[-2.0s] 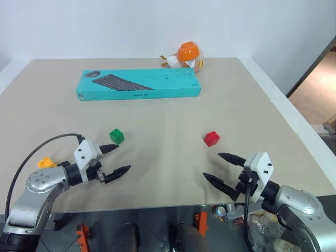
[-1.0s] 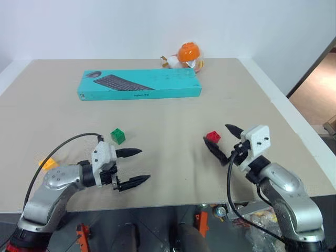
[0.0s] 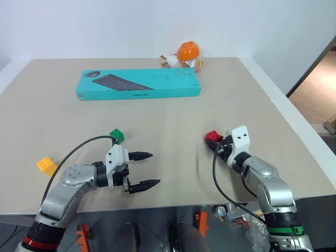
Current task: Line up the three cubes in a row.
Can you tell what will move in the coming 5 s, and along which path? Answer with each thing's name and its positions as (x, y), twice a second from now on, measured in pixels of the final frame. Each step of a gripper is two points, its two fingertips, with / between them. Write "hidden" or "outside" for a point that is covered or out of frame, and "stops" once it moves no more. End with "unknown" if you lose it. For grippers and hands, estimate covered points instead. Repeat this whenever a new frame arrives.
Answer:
red cube: (213, 138) (175, 140) (169, 150) stops
green cube: (117, 137) (117, 137) (117, 137) (117, 137) (117, 137) (117, 137) (117, 137) (118, 138) (131, 143) (136, 154) (142, 155)
left gripper: (153, 155)/(161, 181) (138, 152)/(151, 172) (135, 150)/(148, 172) (135, 148)/(148, 170) (136, 148)/(149, 169) (122, 136)/(137, 153) (109, 125)/(125, 137) (115, 130)/(128, 140) (133, 139)/(142, 150) (145, 152)/(145, 163) (151, 153)/(151, 163)
right gripper: (218, 135)/(205, 139) (175, 134)/(171, 146) (169, 144)/(166, 157) (168, 144)/(167, 161) (167, 143)/(168, 164) (170, 134)/(169, 157) (173, 125)/(170, 151) (176, 123)/(172, 148) (179, 120)/(174, 145) (180, 124)/(175, 149) (179, 127)/(174, 153)

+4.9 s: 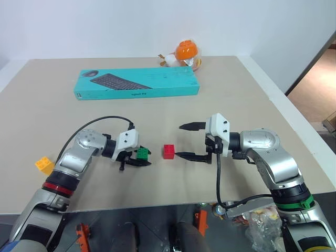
yellow cube: (47, 166) (47, 166) (47, 166) (47, 166) (47, 166) (47, 166) (47, 166) (59, 160) (112, 151) (111, 155) (108, 159)
left gripper: (151, 153)/(152, 163) (150, 154)/(150, 164) (151, 149)/(152, 165) (135, 135)/(141, 153) (93, 128)/(110, 138) (38, 156)/(63, 151) (33, 162)/(57, 156) (54, 160)/(66, 159) (110, 148)/(119, 156) (111, 151)/(115, 162) (110, 154)/(112, 166)

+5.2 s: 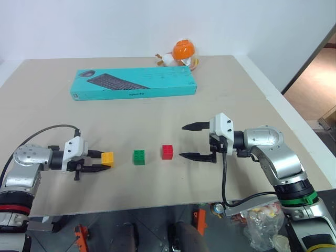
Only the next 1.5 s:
left gripper: (109, 155)/(111, 167) (116, 155)/(118, 168) (114, 150)/(115, 170) (88, 123)/(100, 140)
right gripper: (182, 128)/(179, 154) (182, 130)/(180, 155) (186, 128)/(182, 153) (204, 118)/(195, 140)

